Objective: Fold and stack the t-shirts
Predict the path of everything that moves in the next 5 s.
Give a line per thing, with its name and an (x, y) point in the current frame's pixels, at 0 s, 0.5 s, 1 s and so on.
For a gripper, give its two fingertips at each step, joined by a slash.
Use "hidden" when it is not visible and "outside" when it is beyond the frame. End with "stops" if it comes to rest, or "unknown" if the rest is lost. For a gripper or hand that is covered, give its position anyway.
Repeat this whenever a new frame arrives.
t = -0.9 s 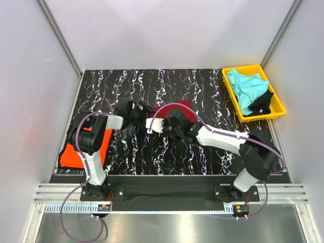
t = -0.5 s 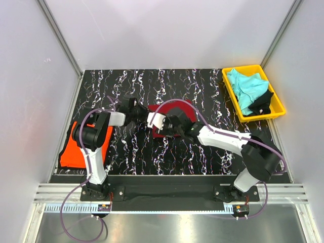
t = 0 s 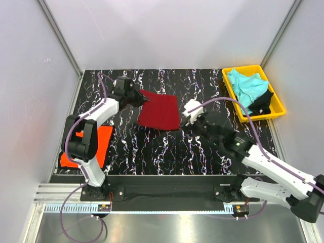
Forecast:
dark red t-shirt: (159, 111) (135, 111) (114, 114) (101, 117) (92, 115) (91, 119) (93, 127) (95, 133) (94, 138) (92, 141) (87, 145)
left gripper: (149, 99)/(146, 101) (122, 99)/(119, 102) (100, 102)/(97, 105) (89, 104)/(85, 107) (83, 103)/(80, 105) (81, 108)/(77, 110) (79, 120)/(76, 122) (81, 133)/(77, 136) (79, 143)/(75, 147) (80, 145)/(75, 149) (97, 123)/(85, 139)
right gripper: (181, 126)/(183, 131) (187, 129)/(190, 135) (192, 132)/(196, 139) (193, 134)/(198, 143) (193, 135)/(199, 144) (193, 135)/(199, 145) (191, 136)/(198, 146) (189, 137)/(198, 147) (188, 138)/(198, 149) (187, 139)/(198, 150) (187, 141)/(199, 153)

